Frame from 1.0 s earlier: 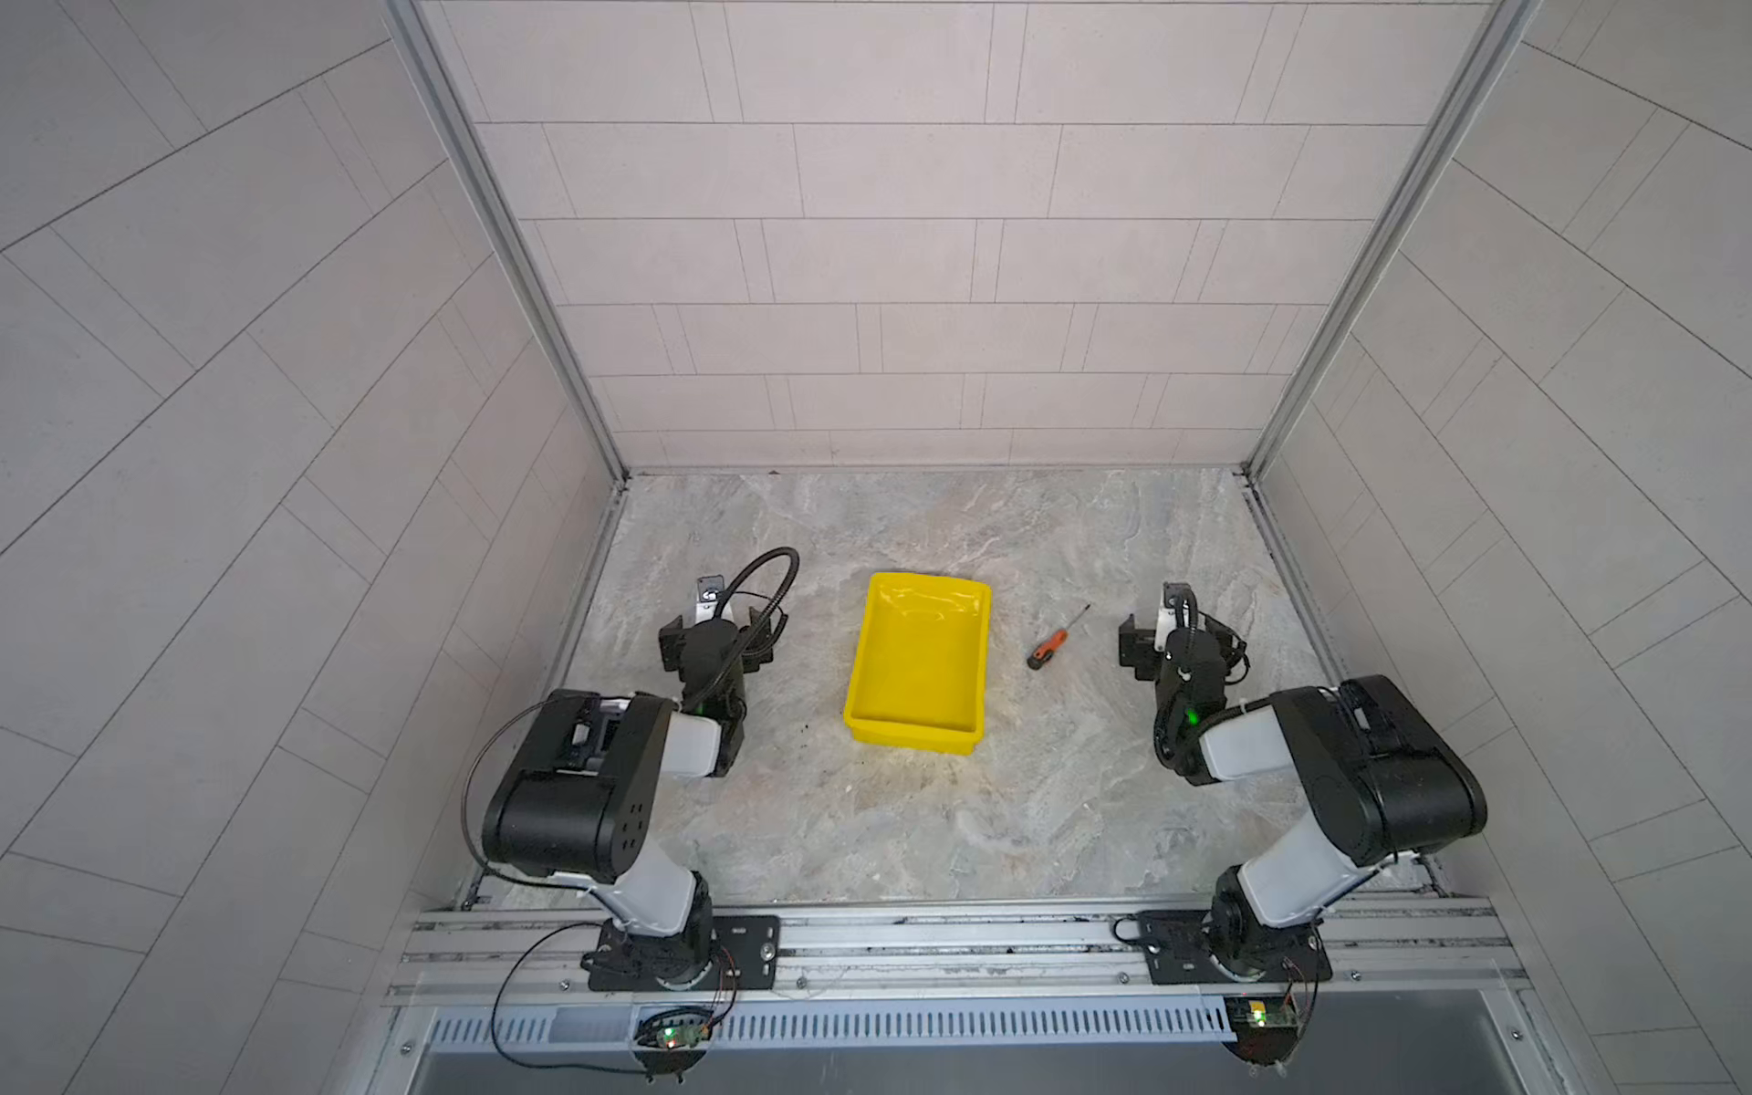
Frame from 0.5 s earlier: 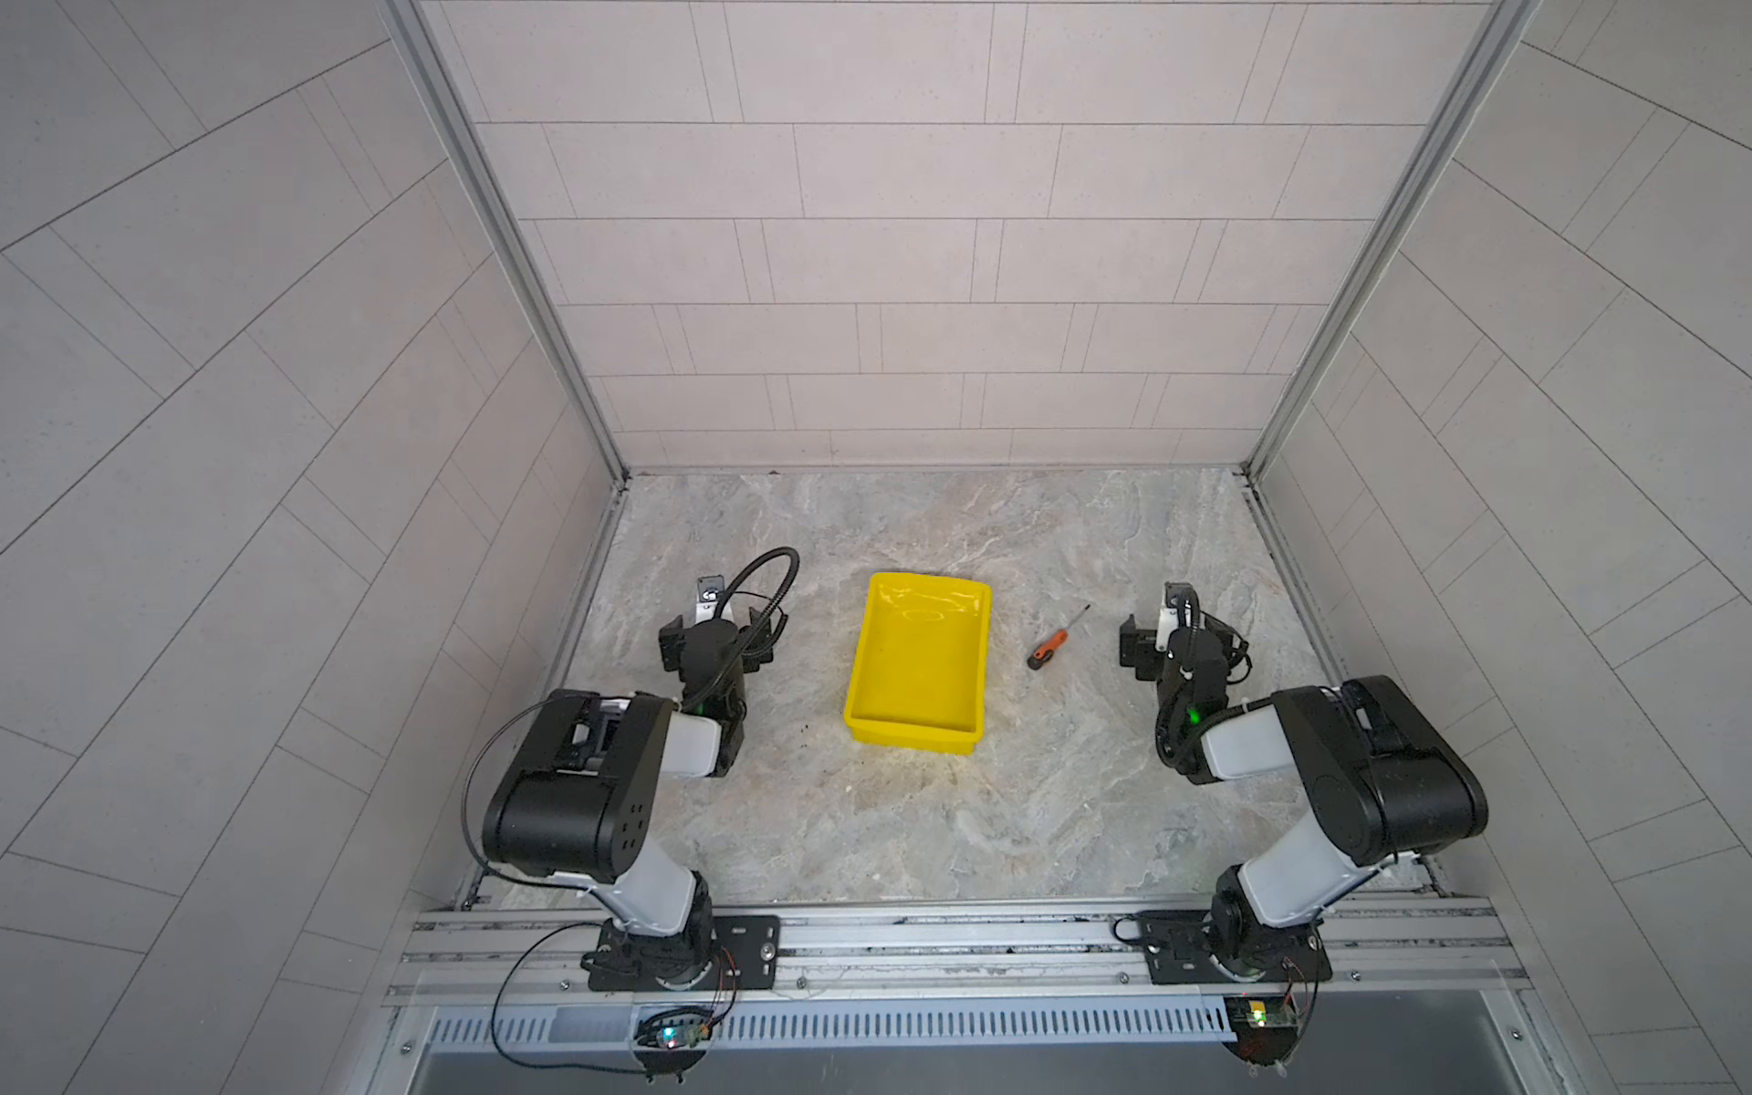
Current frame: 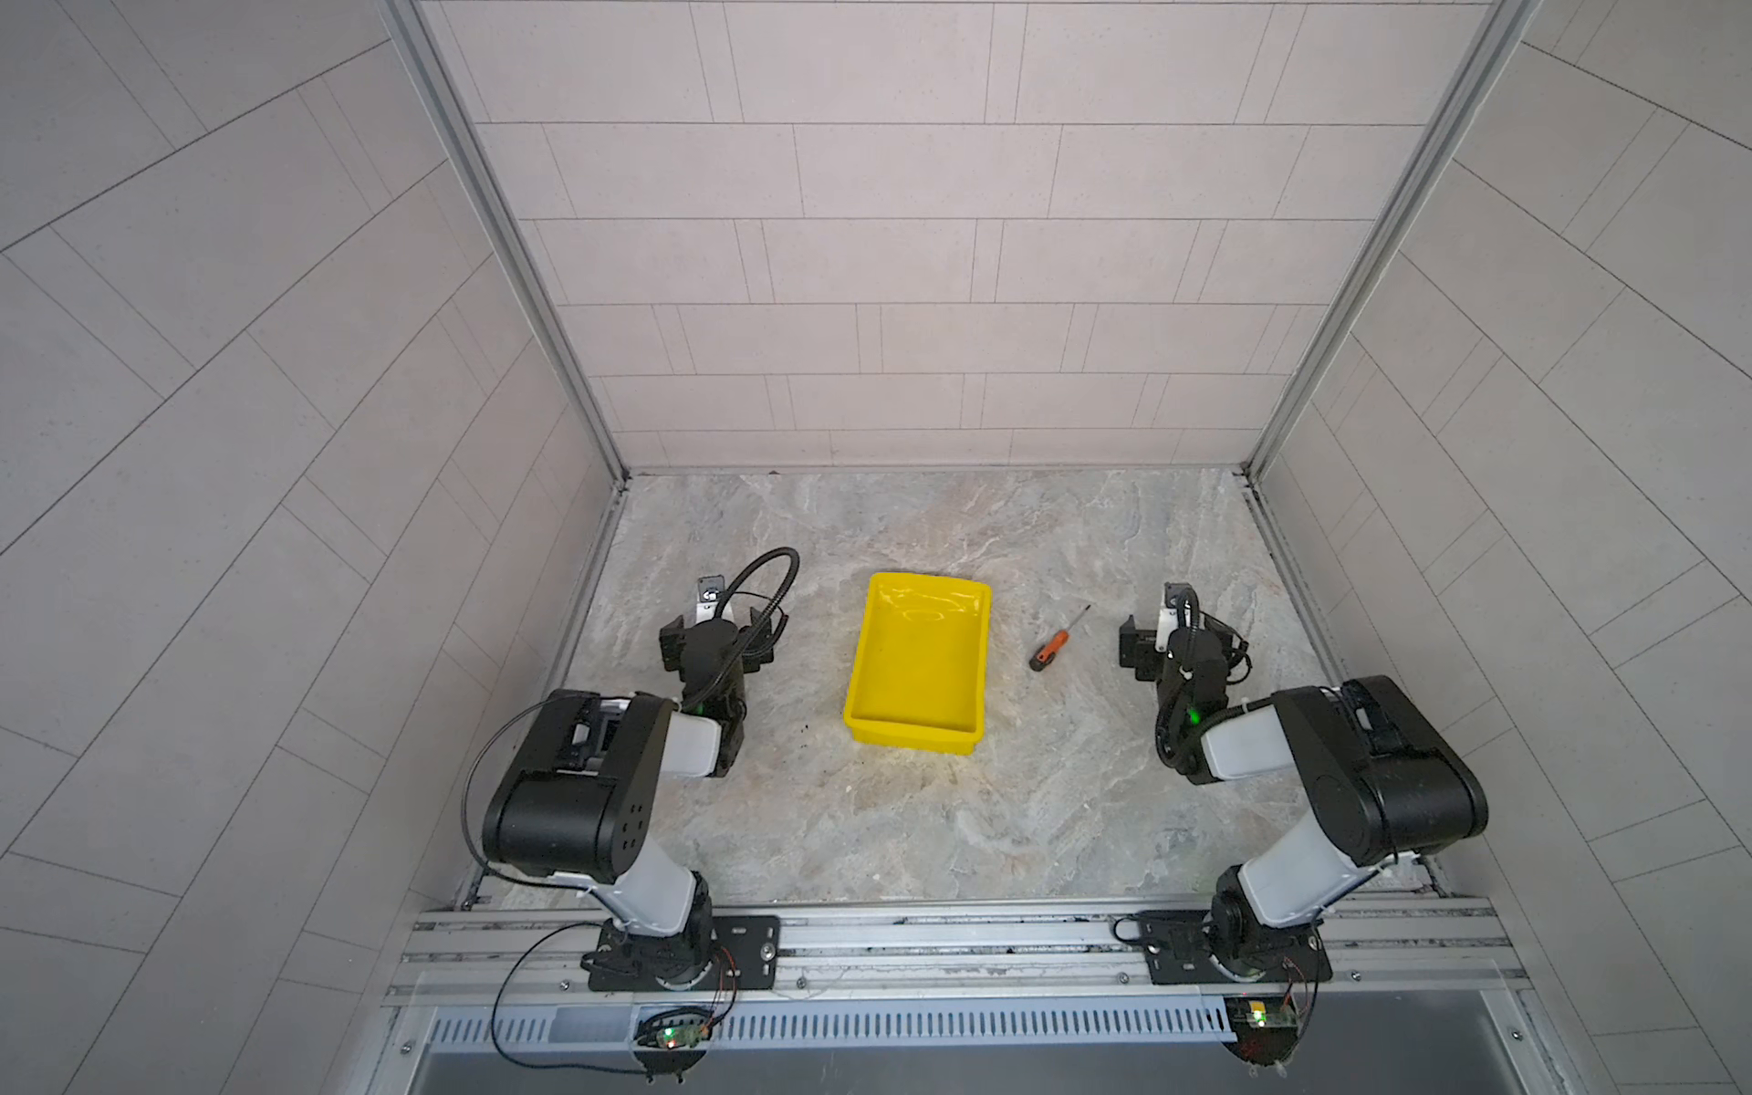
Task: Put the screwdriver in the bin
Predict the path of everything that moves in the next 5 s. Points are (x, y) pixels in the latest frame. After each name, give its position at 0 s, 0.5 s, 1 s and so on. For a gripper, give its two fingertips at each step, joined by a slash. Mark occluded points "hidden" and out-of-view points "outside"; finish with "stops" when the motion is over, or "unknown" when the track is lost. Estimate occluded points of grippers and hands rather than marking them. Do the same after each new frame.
orange and black screwdriver: (1054, 641) (1054, 641) (1054, 641) (1054, 641) (1054, 641) (1054, 641) (1054, 641) (1054, 641) (1054, 641) (1056, 643) (1075, 671)
left gripper: (676, 619)/(758, 610) (676, 619)/(758, 610) (692, 580)/(790, 574) (668, 668)/(759, 658) (665, 694)/(750, 675) (660, 708)/(740, 679) stops
right gripper: (1131, 616)/(1218, 621) (1131, 616)/(1218, 621) (1137, 559)/(1243, 576) (1149, 659)/(1236, 678) (1152, 683)/(1232, 702) (1152, 600)/(1211, 624) (1089, 588)/(1134, 616) (1041, 627)/(1077, 657) (1043, 635)/(1068, 655) (1046, 640)/(1065, 652) (1064, 668)/(1085, 675)

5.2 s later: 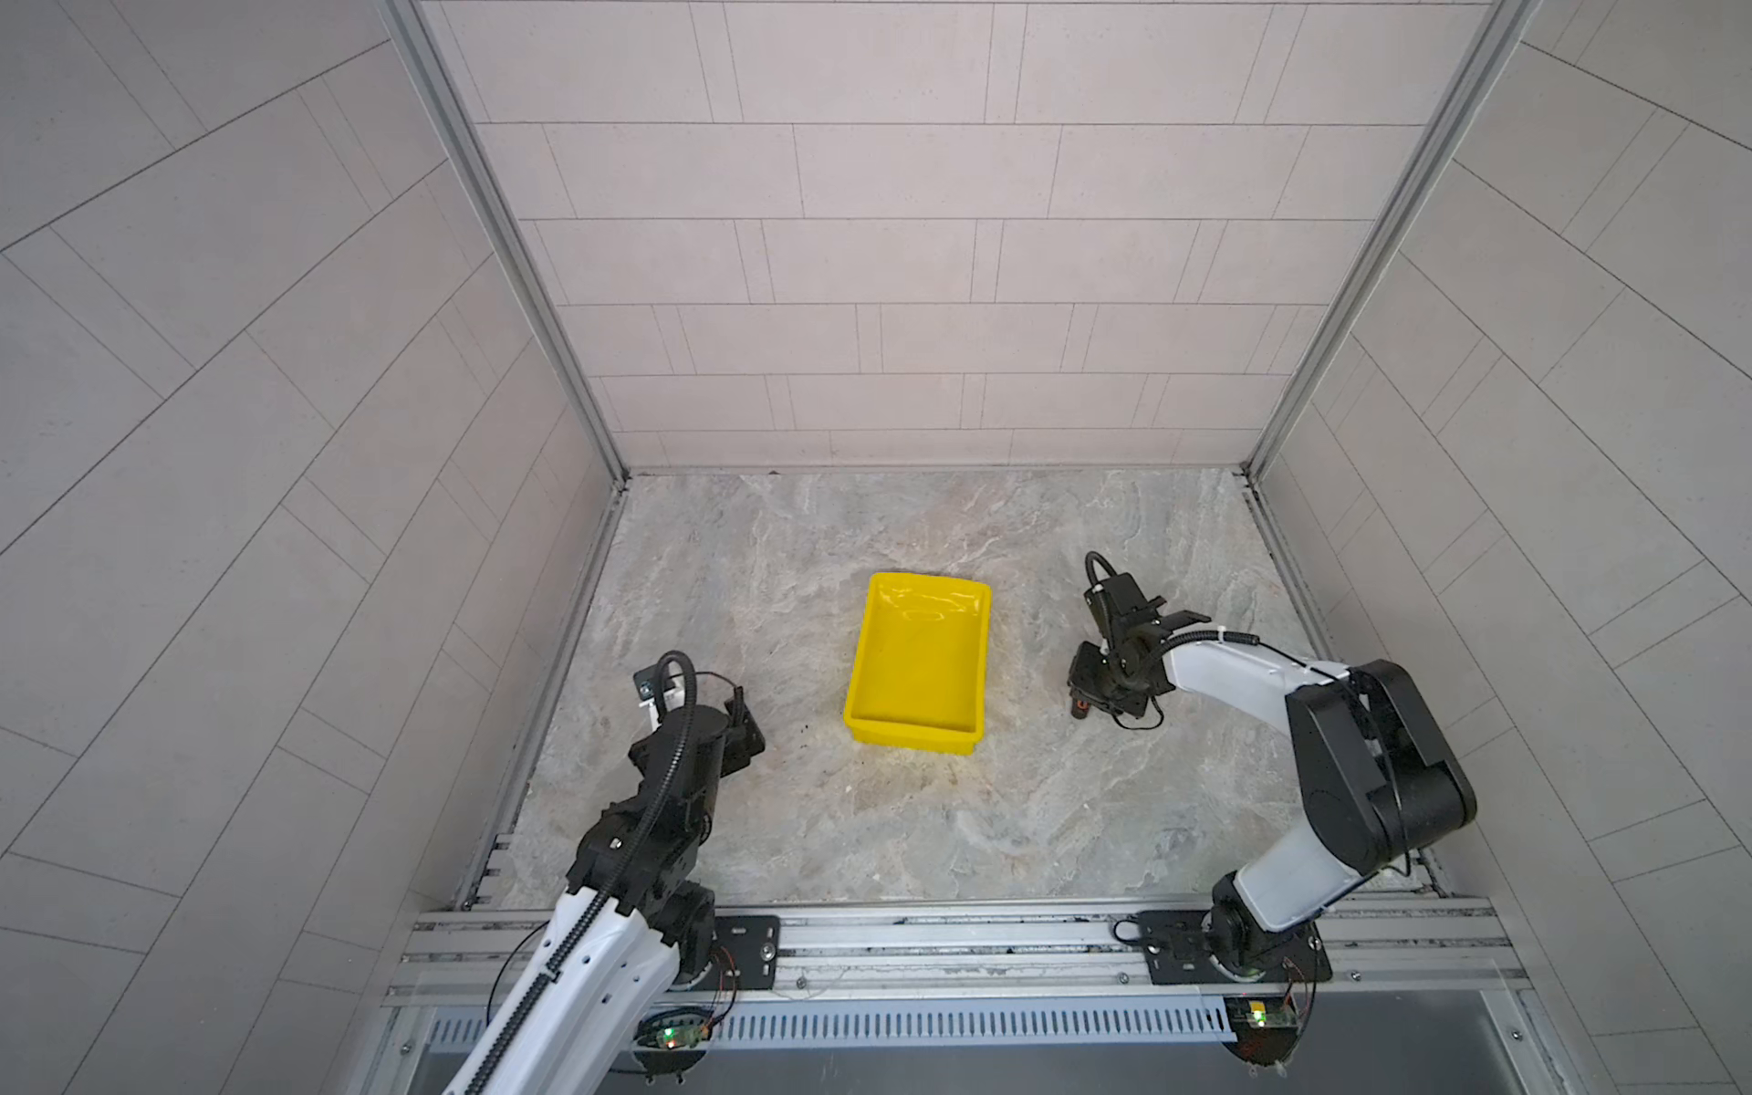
orange and black screwdriver: (1084, 684) hidden hidden hidden hidden hidden (933, 671) stops
left gripper: (662, 712)/(739, 687) (662, 712)/(740, 687) (662, 712)/(741, 687) (663, 711)/(743, 686) (665, 709)/(747, 685) (665, 709)/(747, 684) (665, 709)/(747, 684) (668, 706)/(753, 682) (673, 681)/(760, 655) (682, 648)/(774, 631) (663, 641)/(756, 630)
right gripper: (1073, 682)/(1095, 687) (1013, 675)/(1034, 678) (953, 669)/(973, 668) (916, 668)/(936, 665) (912, 675)/(934, 670) (989, 625)/(1036, 614) (1087, 561)/(1164, 542) (1106, 610)/(1191, 600) (1143, 621)/(1232, 630) stops

